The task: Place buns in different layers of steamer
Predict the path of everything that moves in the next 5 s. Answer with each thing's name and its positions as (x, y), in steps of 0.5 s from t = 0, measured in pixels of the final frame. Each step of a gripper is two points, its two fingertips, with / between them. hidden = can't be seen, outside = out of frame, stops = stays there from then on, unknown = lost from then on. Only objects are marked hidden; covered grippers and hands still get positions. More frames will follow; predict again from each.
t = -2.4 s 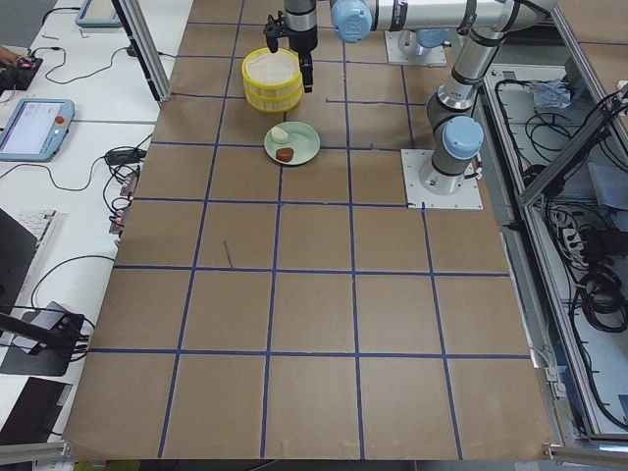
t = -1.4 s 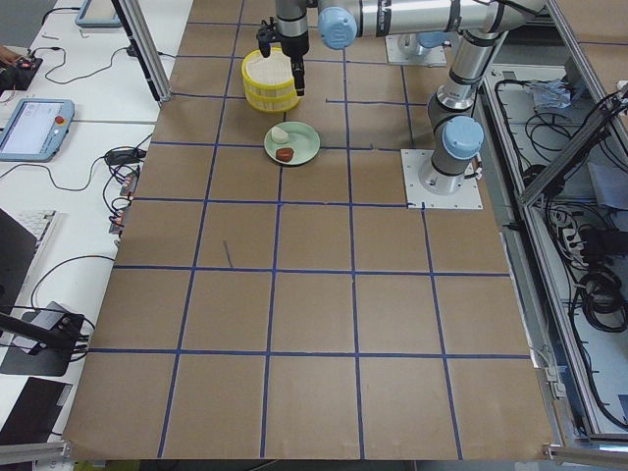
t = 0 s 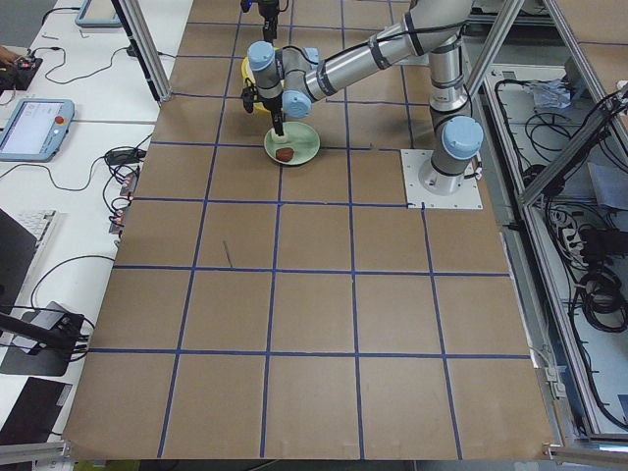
white bun: (280, 134) (278, 133) (277, 132) (275, 124) (273, 102) (272, 82) (271, 85) (266, 79) (261, 74) (260, 73) hidden
yellow steamer layer: (272, 73) (270, 67) (269, 61) (268, 52) (269, 33) (270, 16) (270, 15) (270, 15) (271, 15) (267, 29) (266, 44)
robot's left gripper: (282, 135)/(280, 116) (282, 139)/(280, 121) (281, 138)/(280, 130) (276, 127)/(275, 125) (274, 103)/(274, 102) (271, 79)/(271, 78) (271, 80)/(268, 73) (270, 84)/(265, 63) (265, 97)/(266, 77) (269, 105)/(271, 86) (276, 98)/(277, 79)
robot's right gripper: (271, 50)/(274, 40) (272, 57)/(275, 49) (274, 54)/(275, 52) (272, 32)/(272, 31) (269, 5)/(269, 3) (270, 1)/outside outside (271, 0)/outside (272, 1)/(272, 0) (271, 9)/(271, 7) (271, 37)/(272, 35)

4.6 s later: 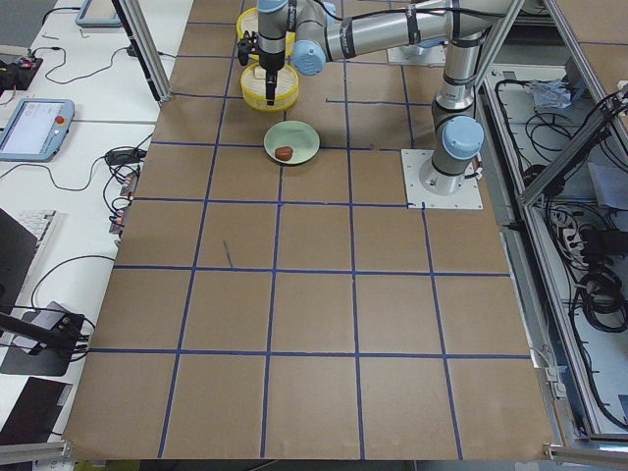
yellow steamer layer: (266, 33) (267, 47) (267, 61) (268, 71) stops
robot's left gripper: (271, 106)/(272, 87) (278, 96)/(280, 77) (284, 103)/(285, 84) (287, 123)/(288, 104) (285, 135)/(285, 116) (284, 136)/(284, 116) (283, 137)/(284, 118) (283, 137)/(283, 118) (284, 145)/(284, 126) (285, 154)/(286, 136) (288, 155)/(288, 142)
robot's right gripper: (271, 15)/(272, 14) (272, 42)/(273, 41) (274, 52)/(275, 51) (277, 54)/(277, 53) (277, 54)/(278, 53) (276, 56)/(278, 51) (272, 37)/(276, 25) outside outside outside outside

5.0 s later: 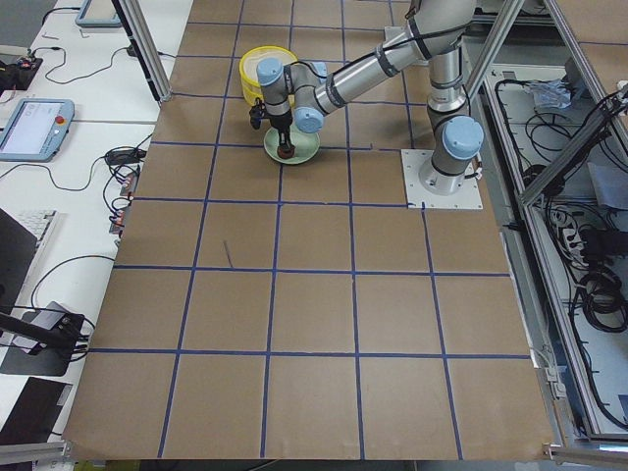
brown bun: (286, 151) (276, 137) (270, 97) (270, 58) (278, 60) stops
robot's left gripper: (289, 155)/(289, 143) (279, 144)/(279, 143) (270, 97)/(270, 95) (269, 51)/(269, 49) (273, 53)/(270, 40) (268, 68)/(269, 48) (278, 55)/(280, 37) (281, 47)/(284, 30) (291, 37)/(296, 21) (296, 51)/(301, 35) (293, 56)/(300, 41)

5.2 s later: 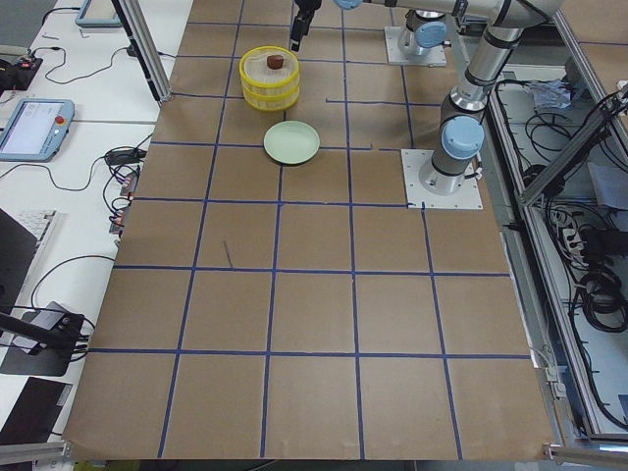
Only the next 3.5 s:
robot's left gripper: (294, 54)/(302, 39) (297, 50)/(305, 35) (300, 53)/(307, 37) (311, 59)/(318, 44) (313, 68)/(318, 53) (313, 74)/(317, 59) (311, 73)/(315, 58) (308, 73)/(312, 58)

